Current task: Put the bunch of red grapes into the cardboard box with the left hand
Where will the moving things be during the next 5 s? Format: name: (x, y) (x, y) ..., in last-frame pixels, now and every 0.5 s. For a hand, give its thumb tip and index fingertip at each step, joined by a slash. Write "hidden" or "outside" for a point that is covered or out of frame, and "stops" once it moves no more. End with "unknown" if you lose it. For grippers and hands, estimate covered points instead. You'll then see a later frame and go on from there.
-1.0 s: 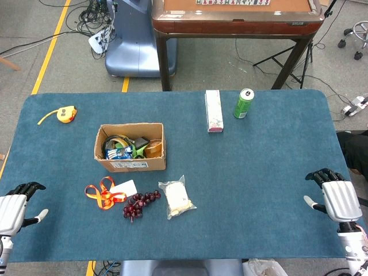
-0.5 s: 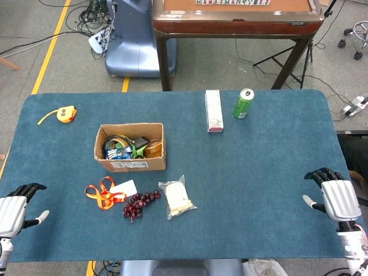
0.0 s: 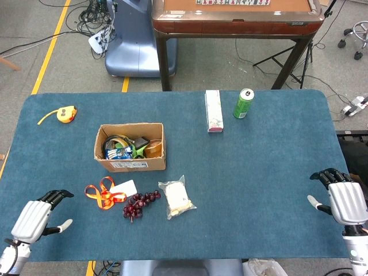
bunch of red grapes: (139, 205) (139, 205) (139, 205) (139, 205) (139, 205) (139, 205) (141, 205) (139, 205) (134, 205) (129, 204) (129, 191)
left robot hand: (72, 220)/(74, 195) (95, 228)/(101, 202) (116, 228)/(126, 198) (128, 223)/(139, 193) (137, 225)/(147, 196) (139, 222)/(150, 191) (138, 219)/(145, 195) (138, 216)/(143, 196) (134, 211)/(139, 197) (128, 211)/(133, 195) (127, 198)/(132, 182)
right robot hand: (308, 196)/(310, 178) (312, 196)/(313, 178) (315, 196)/(317, 178) (319, 197)/(322, 178) (321, 197)/(325, 178) (325, 195)/(330, 177) stops

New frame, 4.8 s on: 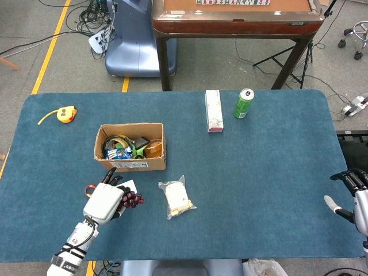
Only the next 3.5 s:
bunch of red grapes: (127, 200) (132, 178) (137, 161) (136, 147) (129, 140) (125, 139) stops
left robot hand: (125, 207)/(130, 190) (130, 185)/(136, 169) (137, 168)/(143, 152) (139, 154)/(145, 136) (139, 145)/(142, 122) (136, 146)/(139, 119) (108, 171)/(115, 138) (74, 200)/(78, 165)

